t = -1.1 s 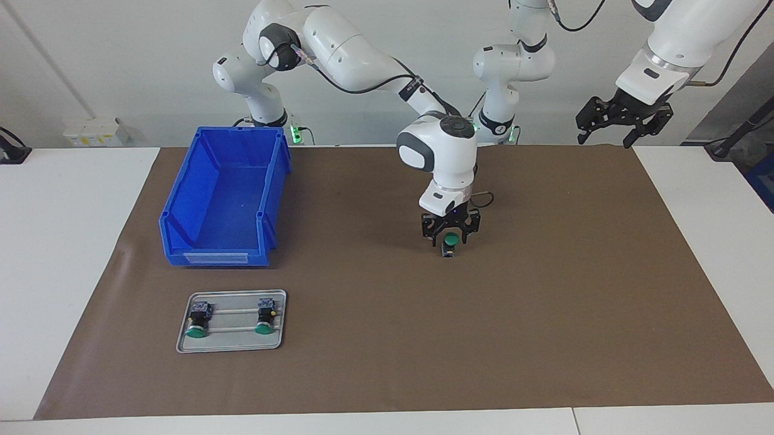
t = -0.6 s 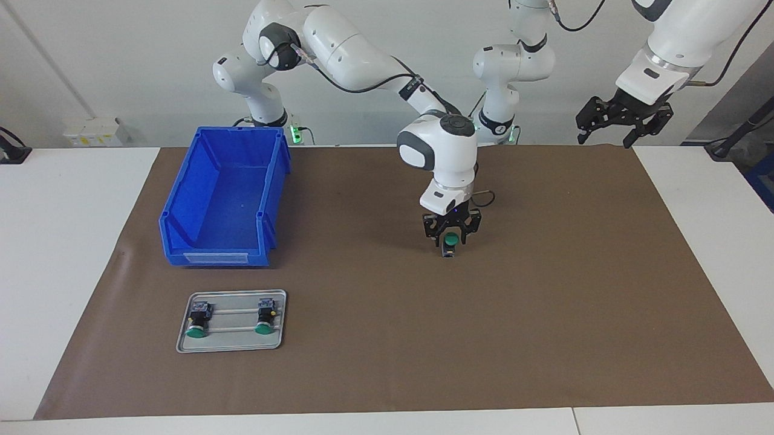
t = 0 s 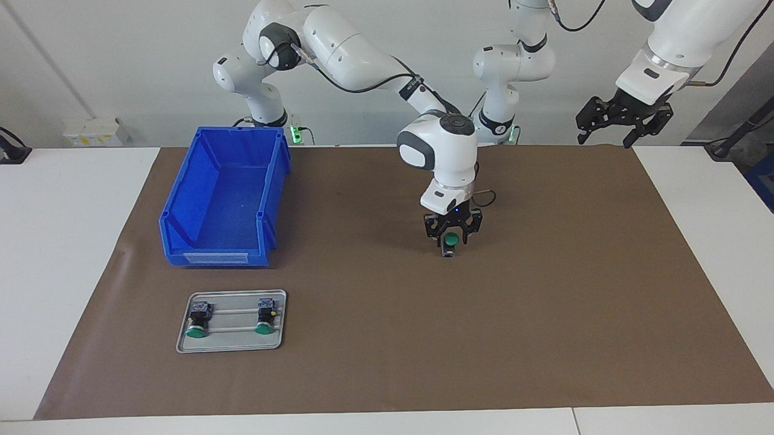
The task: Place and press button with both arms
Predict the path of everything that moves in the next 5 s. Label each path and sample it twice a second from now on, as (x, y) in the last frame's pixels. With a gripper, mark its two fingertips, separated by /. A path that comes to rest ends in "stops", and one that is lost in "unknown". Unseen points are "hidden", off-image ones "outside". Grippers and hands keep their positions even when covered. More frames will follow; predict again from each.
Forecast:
green push button: (450, 245) (448, 245) (447, 244) (445, 243) (337, 244) (251, 236) (218, 225) (221, 227) (225, 232) (227, 236) (231, 236)
robot's right gripper: (440, 245)/(464, 243) (444, 246)/(458, 244) (445, 245)/(460, 244) (417, 236)/(435, 235) (320, 242)/(339, 242) (230, 233)/(249, 231) (208, 223)/(224, 220) (216, 228)/(231, 225) (219, 234)/(234, 232) (219, 237)/(235, 234) (203, 238)/(237, 233)

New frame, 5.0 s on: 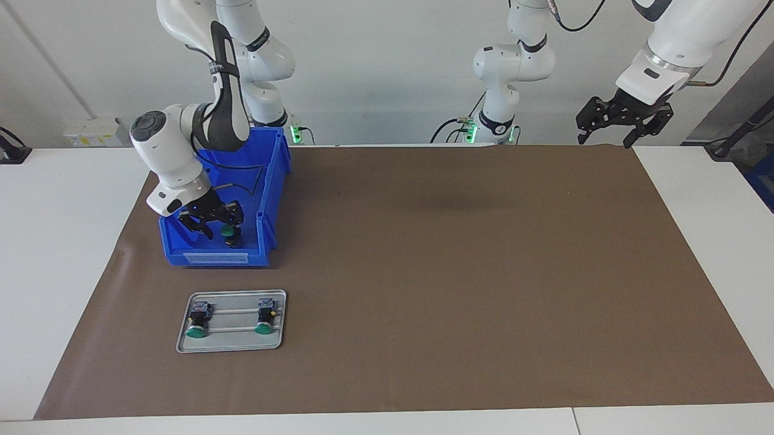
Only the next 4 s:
robot's right gripper: (204, 238)/(238, 233) (187, 225)/(225, 222) (159, 192)/(202, 191) (135, 150)/(180, 153) (134, 146)/(178, 149) (135, 146)/(179, 149) stops

